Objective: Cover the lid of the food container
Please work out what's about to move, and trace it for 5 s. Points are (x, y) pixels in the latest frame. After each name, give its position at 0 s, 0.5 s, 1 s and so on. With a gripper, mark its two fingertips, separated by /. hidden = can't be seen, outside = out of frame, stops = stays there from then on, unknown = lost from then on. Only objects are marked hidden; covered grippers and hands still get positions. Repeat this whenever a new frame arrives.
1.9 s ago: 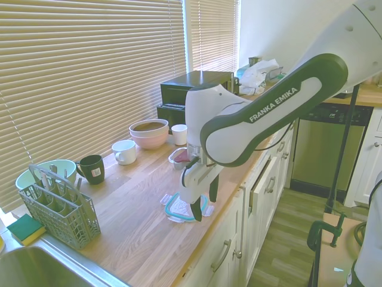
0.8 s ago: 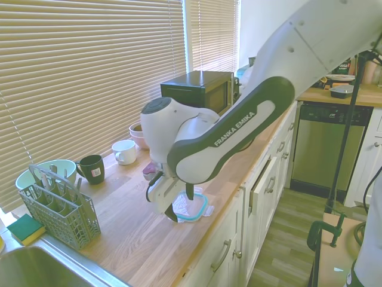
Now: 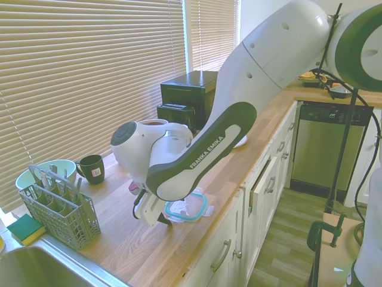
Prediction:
clear plastic lid with teal seal: (186, 206) (186, 206) (187, 205) (189, 203) (191, 201) (190, 201) (182, 201) (173, 194) (173, 178) (180, 161) (184, 153)
robot gripper: (172, 225)/(184, 202) (174, 224)/(186, 201) (178, 223)/(188, 201) (182, 221)/(189, 204) (185, 217)/(187, 211) (182, 216)/(184, 212) (173, 207)/(176, 203) (168, 186)/(172, 182) (173, 164)/(177, 160) (179, 146)/(183, 143) (183, 138)/(187, 136)

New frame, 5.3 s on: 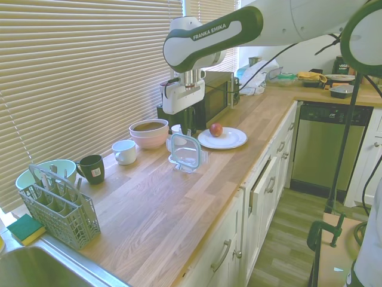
clear plastic lid with teal seal: (185, 151) (185, 146) (183, 146) (187, 143) (192, 140) (196, 137) (185, 141) (174, 145) (169, 148) (172, 149) (175, 151)
robot gripper: (184, 136)/(189, 134) (184, 130)/(189, 128) (183, 130)/(187, 128) (187, 128)/(191, 126) (192, 125)/(196, 124) (196, 123)/(200, 122) (185, 126)/(189, 125) (174, 130)/(178, 128) (168, 133)/(172, 131) (171, 135)/(175, 133) (173, 137)/(178, 135)

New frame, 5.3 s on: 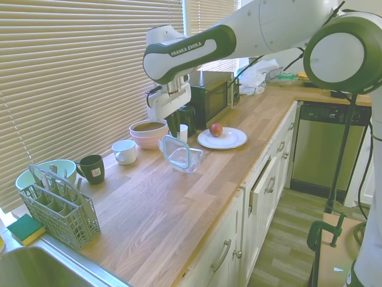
clear plastic lid with teal seal: (176, 152) (181, 150) (182, 148) (183, 146) (184, 146) (186, 147) (187, 149) (187, 150) (187, 152) stops
robot gripper: (175, 138)/(179, 136) (180, 135)/(185, 133) (183, 132)/(187, 130) (185, 130)/(189, 128) (187, 130)/(191, 128) (192, 132)/(195, 131) (195, 136)/(198, 135) (196, 140)/(200, 138) (197, 143)/(200, 141) stops

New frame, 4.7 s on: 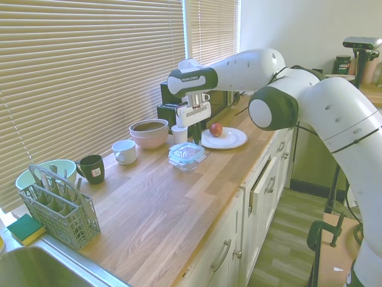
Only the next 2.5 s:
robot gripper: (197, 145)/(200, 143) (195, 145)/(199, 143) (193, 146)/(197, 144) (193, 146)/(197, 144) (188, 141)/(197, 136) (184, 136)/(198, 130)

